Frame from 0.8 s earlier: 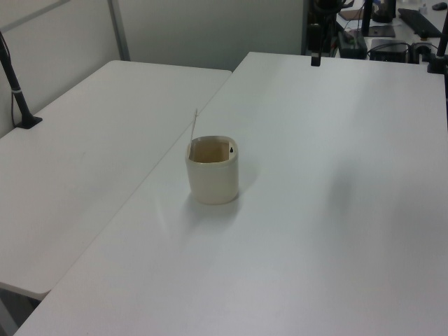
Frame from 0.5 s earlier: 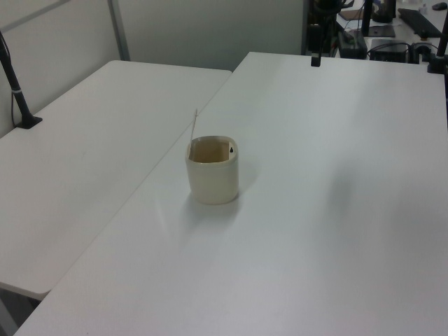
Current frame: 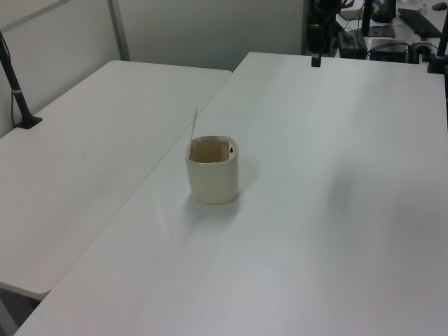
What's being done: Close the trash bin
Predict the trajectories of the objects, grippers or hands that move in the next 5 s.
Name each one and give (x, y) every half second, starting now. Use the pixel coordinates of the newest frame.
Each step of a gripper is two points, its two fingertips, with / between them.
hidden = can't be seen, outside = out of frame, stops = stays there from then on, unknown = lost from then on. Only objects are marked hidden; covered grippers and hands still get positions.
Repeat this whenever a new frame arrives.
cream trash bin lid: (193, 133) (193, 133) (193, 133) (193, 133) (193, 133) (193, 133) (196, 135) (204, 143) (211, 149) stops
gripper: (325, 55)/(317, 67) (312, 74)/(312, 76) (249, 98)/(249, 98) (207, 90)/(207, 90) (192, 96)/(192, 97) (190, 110)/(190, 110) (190, 114)/(190, 114) (213, 137)/(213, 137) (222, 149)/(222, 149) (223, 144)/(223, 144) (281, 86)/(280, 95)

